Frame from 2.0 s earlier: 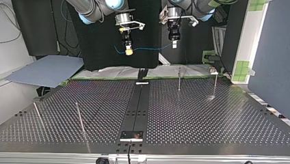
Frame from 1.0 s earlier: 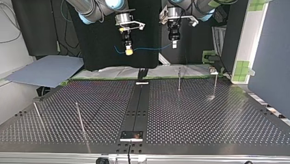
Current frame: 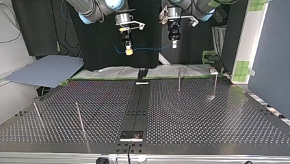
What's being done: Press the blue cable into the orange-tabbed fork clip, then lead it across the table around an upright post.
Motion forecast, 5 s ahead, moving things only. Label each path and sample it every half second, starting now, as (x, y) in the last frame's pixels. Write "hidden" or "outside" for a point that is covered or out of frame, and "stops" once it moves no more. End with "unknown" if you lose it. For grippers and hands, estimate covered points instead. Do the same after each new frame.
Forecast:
blue cable: (154, 49) (154, 49) (154, 49) (154, 49) (154, 49) (156, 46) (156, 45) (156, 45) (158, 47) (161, 49) (163, 50)
robot's left gripper: (175, 47) (175, 47) (175, 47) (175, 47) (175, 47) (176, 44) (176, 44) (176, 44) (177, 44) (183, 48) (186, 50)
robot's right gripper: (130, 52) (130, 52) (130, 52) (130, 52) (130, 52) (130, 48) (130, 48) (130, 48) (132, 48) (137, 54) (138, 51)

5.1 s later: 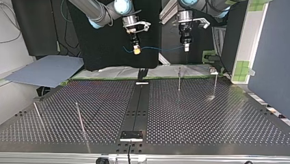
blue cable: (163, 50) (160, 54) (159, 58) (159, 58) (158, 61) (160, 63) (162, 65) (162, 66) (161, 67) (160, 70) (160, 73)
robot's left gripper: (187, 51) (186, 55) (186, 60) (184, 56) (184, 60) (187, 65) (189, 69) (189, 69) (188, 73) (189, 76) (190, 79)
robot's right gripper: (138, 51) (134, 57) (131, 59) (132, 61) (132, 64) (133, 62) (135, 63) (136, 64) (136, 65) (132, 67) (129, 73)

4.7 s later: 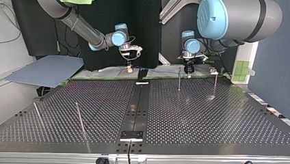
robot's left gripper: (190, 77) (191, 79) (191, 73) (187, 67) (183, 61) (184, 63) (182, 63) (182, 63) (183, 63) (182, 62) (176, 65)

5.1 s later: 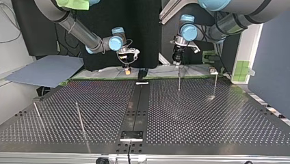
blue cable: (156, 72) (156, 72) (155, 72) (155, 73) (155, 73) (155, 73) (153, 77) (151, 80) (149, 90) (146, 98) (137, 105)
robot's left gripper: (176, 66) (174, 70) (172, 75) (172, 77) (172, 77) (170, 76) (167, 79) (165, 83) (163, 91) (163, 101) (160, 109)
robot's right gripper: (129, 71) (129, 71) (129, 71) (129, 71) (129, 71) (129, 71) (128, 77) (127, 82) (125, 91) (119, 102) (107, 112)

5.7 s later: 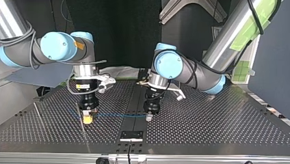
blue cable: (125, 115) (111, 119) (96, 123) (84, 127) (77, 127) (77, 124) (82, 121) (87, 118) (91, 115) (93, 115) (95, 115)
robot's left gripper: (149, 120) (140, 129) (125, 129) (114, 128) (106, 134) (106, 129) (108, 122) (110, 119) (113, 118) (116, 115) (120, 112)
robot's right gripper: (91, 117) (71, 123) (56, 124) (42, 125) (32, 124) (34, 120) (47, 114) (57, 107) (66, 100) (77, 85) (78, 82)

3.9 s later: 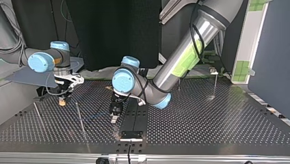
blue cable: (91, 115) (93, 115) (95, 115) (96, 116) (97, 116) (97, 116) (98, 115) (97, 114) (94, 113) (92, 112) (89, 111)
robot's left gripper: (113, 119) (115, 115) (121, 111) (118, 110) (119, 110) (120, 109) (122, 106) (120, 104) (115, 99) (111, 97) (94, 103)
robot's right gripper: (64, 101) (76, 87) (78, 82) (78, 79) (79, 70) (78, 66) stops

